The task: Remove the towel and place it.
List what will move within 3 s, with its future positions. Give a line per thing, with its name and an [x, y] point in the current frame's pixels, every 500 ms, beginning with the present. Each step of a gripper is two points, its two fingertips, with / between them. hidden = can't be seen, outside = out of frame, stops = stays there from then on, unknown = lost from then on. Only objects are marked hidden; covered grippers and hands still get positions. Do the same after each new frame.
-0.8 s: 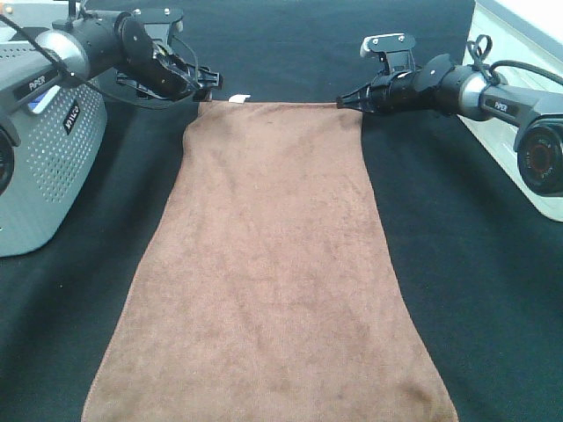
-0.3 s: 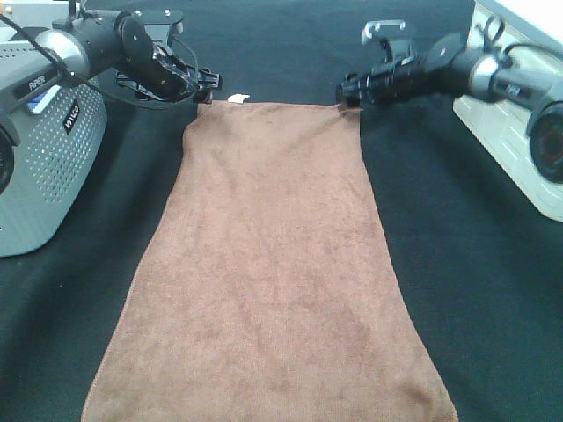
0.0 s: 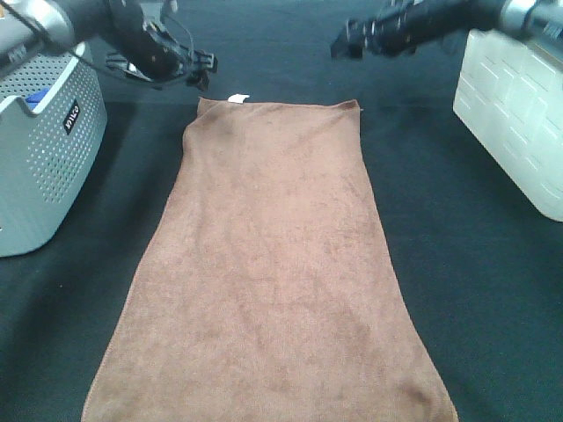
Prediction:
left gripper: [207, 85]/[201, 90] [147, 37]/[142, 40] outside outside outside outside outside

